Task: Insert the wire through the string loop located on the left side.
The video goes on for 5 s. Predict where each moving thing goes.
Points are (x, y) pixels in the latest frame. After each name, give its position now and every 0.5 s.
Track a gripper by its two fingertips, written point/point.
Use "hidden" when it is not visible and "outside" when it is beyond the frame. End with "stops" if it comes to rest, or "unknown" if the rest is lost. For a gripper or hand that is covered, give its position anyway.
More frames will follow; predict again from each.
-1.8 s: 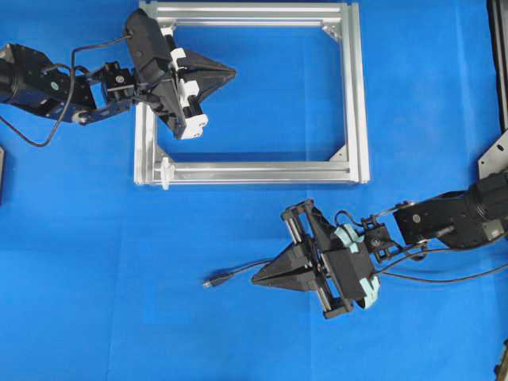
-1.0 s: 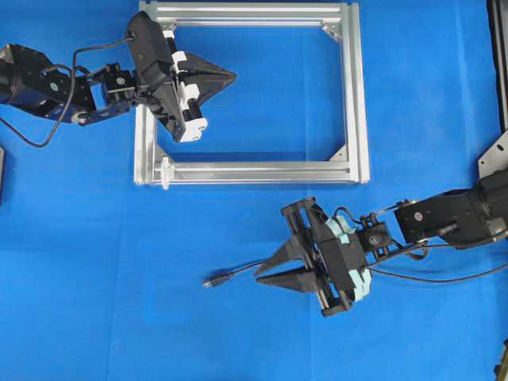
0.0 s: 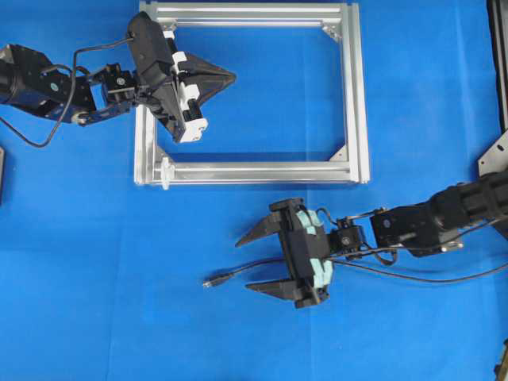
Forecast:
black wire with plug: (356, 267) (356, 267) (355, 267) (354, 265) (352, 259) (352, 258) (352, 258) (352, 258) (353, 248) (354, 226) (355, 205)
robot's right gripper: (248, 293)/(239, 246) (243, 284)/(238, 255) (241, 270)/(241, 269) (240, 270)/(240, 269) (243, 264)/(243, 263) (244, 264)/(244, 263) (244, 264)/(244, 263) (244, 264)/(244, 263) (244, 263)/(244, 262) (242, 212)/(242, 211) (245, 175)/(245, 174)

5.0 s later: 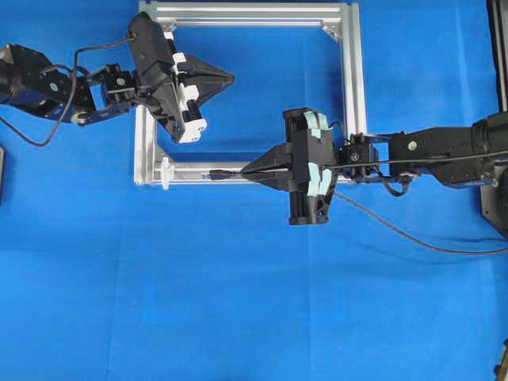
black wire with plug: (356, 205) (349, 205) (343, 205) (339, 205) (338, 204) (338, 203) (330, 206) (320, 210) stops
robot's left gripper: (228, 83)/(229, 86) (228, 83)/(229, 86) (227, 84)/(228, 87) (227, 84)/(228, 87) (227, 84)/(228, 87) (227, 84)/(228, 87) (227, 84)/(228, 87) (227, 84)/(228, 87) (227, 84)/(228, 87) (183, 83)/(184, 86) (130, 79)/(131, 82)
robot's right gripper: (245, 175)/(245, 174) (232, 175)/(232, 174) (210, 173)/(210, 172) (211, 172)/(211, 171) (210, 172)/(210, 171) (210, 172)/(210, 171) (199, 172)/(199, 171) (171, 173)/(171, 172) stops

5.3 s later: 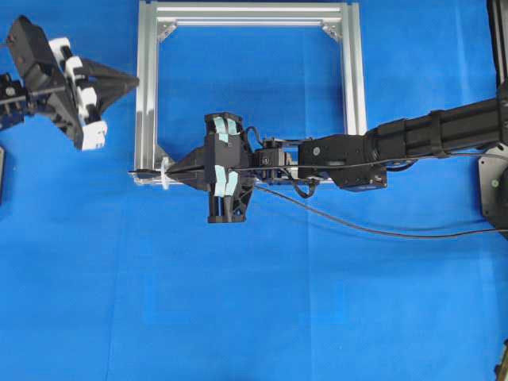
robot's left gripper: (131, 87)/(132, 89) (131, 162)/(131, 165) (131, 167)/(131, 172) (132, 149)/(130, 200) (145, 159)/(144, 207) (145, 159)/(144, 206) (146, 159)/(145, 206) (146, 174)/(145, 185) (146, 173)/(146, 181) (146, 173)/(145, 180) (126, 170)/(126, 177)
robot's right gripper: (167, 173)/(167, 172) (167, 173)/(168, 172) (167, 173)/(167, 172) (167, 173)/(167, 172) (167, 173)/(167, 172) (167, 173)/(167, 172) (167, 173)/(167, 172) (167, 173)/(167, 172) (167, 172)/(167, 171) (166, 198)/(170, 145) (166, 198)/(170, 146)

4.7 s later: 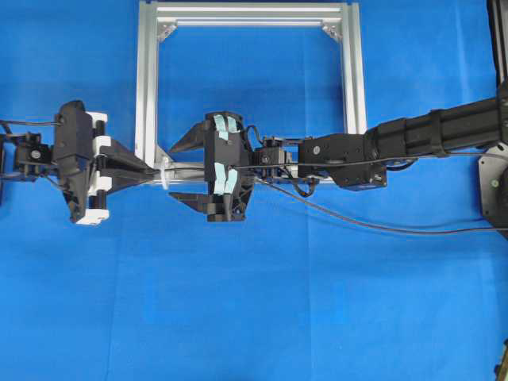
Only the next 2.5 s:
black wire with plug: (314, 206) (302, 217) (285, 223) (267, 218) (262, 212) (269, 214)
robot's left gripper: (144, 173)/(144, 180) (117, 168)/(117, 176) (86, 165)/(85, 173) (40, 153)/(38, 162) (31, 154)/(29, 163) (32, 149)/(29, 169)

